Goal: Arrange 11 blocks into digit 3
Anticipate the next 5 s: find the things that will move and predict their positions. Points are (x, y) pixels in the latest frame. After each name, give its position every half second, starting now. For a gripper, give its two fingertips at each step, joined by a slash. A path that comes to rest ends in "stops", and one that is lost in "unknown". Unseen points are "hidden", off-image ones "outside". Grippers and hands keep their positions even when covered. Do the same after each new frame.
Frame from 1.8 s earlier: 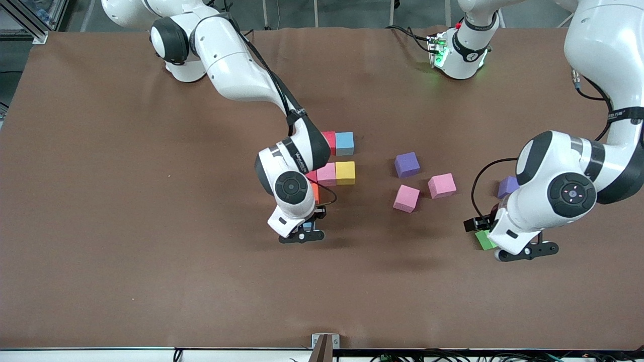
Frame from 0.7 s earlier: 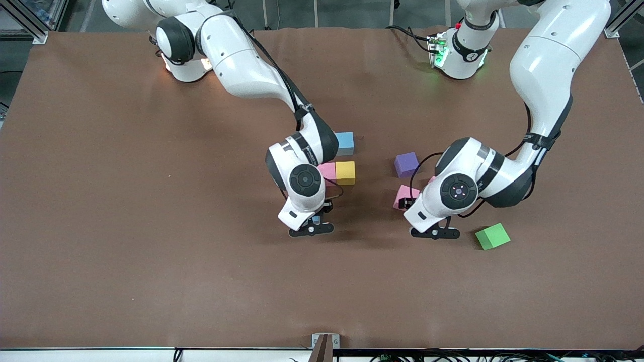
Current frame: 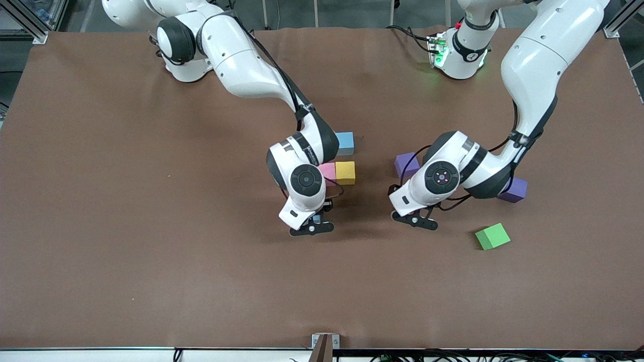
pink block: hidden hidden hidden hidden (413, 212) (415, 212) (414, 212) (411, 212) (405, 211) (398, 210) (384, 207)
robot's left gripper: (397, 196)/(424, 203) (397, 194)/(422, 201) (398, 199)/(414, 203) (406, 210)/(421, 212) (407, 213)/(422, 213) (407, 214)/(423, 212) (408, 213)/(424, 211) (408, 215)/(423, 211) (403, 215)/(418, 210) (393, 212)/(407, 205) (381, 209)/(394, 200)
robot's right gripper: (301, 214)/(318, 212) (300, 215)/(317, 213) (299, 216)/(316, 214) (299, 215)/(316, 213) (299, 214)/(315, 212) (300, 214)/(317, 212) (300, 213)/(317, 212) (300, 213)/(317, 212) (295, 213)/(321, 211) (296, 214)/(324, 211) (236, 215)/(267, 211)

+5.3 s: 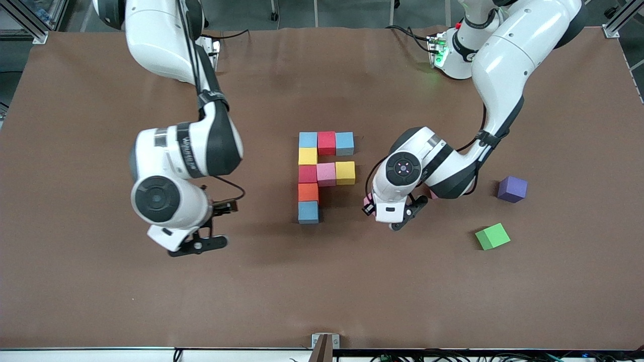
pink block: (374, 205) (367, 209) (354, 211) (339, 211) (333, 211) stops
robot's left gripper: (372, 209)/(383, 198) (367, 218)/(371, 204) (350, 217)/(350, 202) (339, 217)/(339, 203) (334, 220)/(333, 205) (330, 218)/(329, 203) (329, 217)/(328, 203) (329, 218)/(328, 203) (330, 226)/(329, 200) (347, 227)/(348, 199) (393, 219)/(404, 191)
robot's right gripper: (193, 216)/(227, 210) (153, 207)/(189, 203) (107, 193)/(144, 190) (92, 178)/(128, 178) (88, 163)/(125, 164) (82, 153)/(120, 153) (65, 137)/(106, 137) (53, 130)/(95, 132) (59, 127)/(100, 128) (59, 130)/(99, 130) (52, 117)/(93, 117)

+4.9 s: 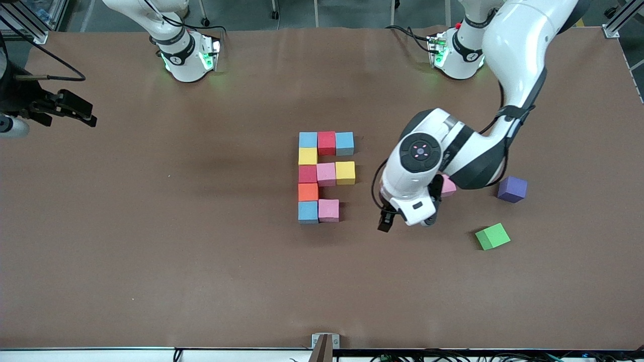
purple block: hidden (406, 164) (406, 164) (406, 164) hidden hidden hidden (393, 206) (381, 209) (369, 214) (358, 211)
robot's left gripper: (383, 224)/(391, 194) (409, 201)/(424, 175) (410, 182)/(430, 162) (399, 172)/(422, 158) (394, 168)/(417, 157) (398, 170)/(419, 160) (399, 170)/(416, 162) (399, 195)/(412, 186) (372, 217)/(381, 202) (369, 225)/(372, 208) (359, 222)/(357, 205)
robot's right gripper: (54, 123)/(95, 123) (47, 106)/(90, 106) (47, 108)/(90, 108) (36, 110)/(79, 108) (25, 110)/(68, 108) (24, 109)/(67, 107) (28, 109)/(70, 107) (29, 109)/(72, 107) (29, 109)/(72, 107) (27, 109)/(70, 106) (22, 107)/(66, 105)

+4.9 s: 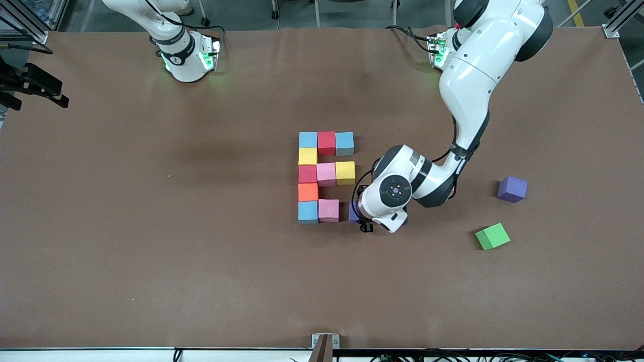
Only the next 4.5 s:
robot's left gripper: (360, 222)/(358, 205) (355, 221)/(352, 205) (350, 219)/(347, 203) (350, 219)/(346, 202) (350, 230)/(348, 203) (370, 222)/(380, 193) (419, 211)/(445, 189) (483, 178)/(520, 165) (550, 143)/(597, 138) (538, 110)/(584, 106)

